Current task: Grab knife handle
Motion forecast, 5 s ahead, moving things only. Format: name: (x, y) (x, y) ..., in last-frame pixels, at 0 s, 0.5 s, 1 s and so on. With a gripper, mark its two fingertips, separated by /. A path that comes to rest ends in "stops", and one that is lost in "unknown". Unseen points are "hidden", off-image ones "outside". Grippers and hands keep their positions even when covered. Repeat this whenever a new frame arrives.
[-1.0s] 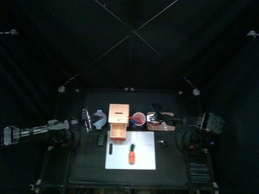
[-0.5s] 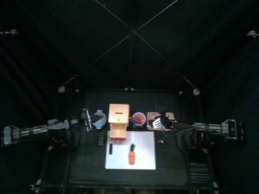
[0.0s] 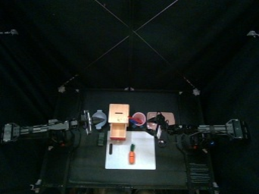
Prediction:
robot's right gripper: (144, 132)/(146, 123) (144, 133)/(146, 124) (142, 125)/(146, 118) (143, 129)/(147, 122) (143, 126)/(148, 120) (140, 128)/(144, 122) (138, 128)/(142, 121) (135, 127)/(139, 120) (131, 122)/(136, 115) (127, 119)/(132, 112) (126, 118)/(131, 111)

